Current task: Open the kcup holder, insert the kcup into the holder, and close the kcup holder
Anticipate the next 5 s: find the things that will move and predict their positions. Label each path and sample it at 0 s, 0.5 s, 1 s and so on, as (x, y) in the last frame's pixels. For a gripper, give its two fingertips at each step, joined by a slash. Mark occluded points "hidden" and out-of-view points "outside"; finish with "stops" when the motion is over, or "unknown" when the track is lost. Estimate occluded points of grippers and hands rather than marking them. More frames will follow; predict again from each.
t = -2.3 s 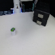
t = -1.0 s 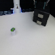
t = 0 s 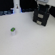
black k-cup holder drawer with silver handle: (41, 14) (41, 14) (41, 14) (41, 14) (42, 15) (42, 15) (41, 14) (41, 15) (41, 17) (40, 18) (40, 19)
robot gripper: (38, 10)/(46, 13) (38, 14)/(44, 16) (37, 17)/(44, 19) (38, 17)/(43, 19) (38, 17)/(43, 18) (38, 17)/(43, 18) (38, 17)/(43, 18) (37, 18)/(43, 20) (36, 21)/(42, 23) (36, 23)/(42, 25) (35, 24)/(42, 27)

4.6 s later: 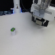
black k-cup holder drawer with silver handle: (40, 18) (40, 19) (40, 20) stops
robot gripper: (35, 23)/(42, 26) (35, 25)/(42, 27) (34, 26)/(41, 29) (34, 27)/(42, 31) (33, 26)/(41, 31) (29, 24)/(37, 32) (26, 22)/(31, 31) (23, 21)/(26, 30) (20, 22)/(21, 31) (17, 25)/(17, 34) (14, 27)/(13, 36)

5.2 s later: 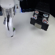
white k-cup with green lid: (13, 31) (13, 31) (13, 32) (14, 30) (16, 27) (19, 21) (25, 15) (29, 11) (33, 9) (36, 9) (39, 9)
robot gripper: (12, 28)/(12, 37) (12, 28)/(12, 37) (12, 29)/(12, 36) (13, 28)/(13, 32) (15, 24)/(15, 28) (18, 18)/(18, 22) (23, 11)/(25, 14) (27, 8)/(31, 10) (31, 7)/(35, 8) (34, 6)/(39, 8) (36, 7)/(41, 8)

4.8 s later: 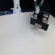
white k-cup with green lid: (38, 9) (40, 9) (42, 11) (41, 13) (41, 15) (41, 14) (41, 14) (41, 14) (41, 14) (41, 14) (40, 16)
robot gripper: (35, 7)/(40, 8) (38, 7)/(43, 8) (39, 8)/(44, 10) (39, 11)/(44, 12) (39, 12)/(44, 14) (39, 12)/(44, 13) (39, 12)/(44, 13) (39, 11)/(44, 13) (39, 11)/(44, 13) (39, 12)/(43, 13) (38, 14)/(43, 15)

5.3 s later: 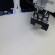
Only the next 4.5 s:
black k-cup holder drawer with silver handle: (40, 20) (40, 20) (40, 20) (40, 20) (40, 20) (40, 20) (40, 20) (40, 20) (40, 19) (41, 17)
robot gripper: (38, 15)/(43, 17) (38, 15)/(44, 17) (37, 15)/(45, 17) (37, 14)/(46, 16) (35, 16)/(45, 19) (35, 22)/(45, 27) (36, 28)/(46, 32) (35, 29)/(45, 30) (37, 28)/(45, 27) (38, 24)/(45, 24)

